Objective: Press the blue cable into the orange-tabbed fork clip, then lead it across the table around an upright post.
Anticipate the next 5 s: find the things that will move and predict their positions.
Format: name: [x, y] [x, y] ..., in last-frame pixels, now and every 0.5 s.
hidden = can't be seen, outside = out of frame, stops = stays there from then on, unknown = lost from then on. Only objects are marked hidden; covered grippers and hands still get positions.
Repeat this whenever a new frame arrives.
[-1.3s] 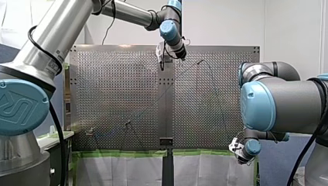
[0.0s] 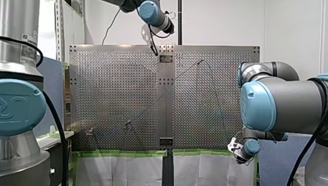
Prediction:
robot's left gripper: [170, 28] [171, 43] [172, 72] [167, 92] [159, 100] [147, 107] [142, 113] [139, 117] stops

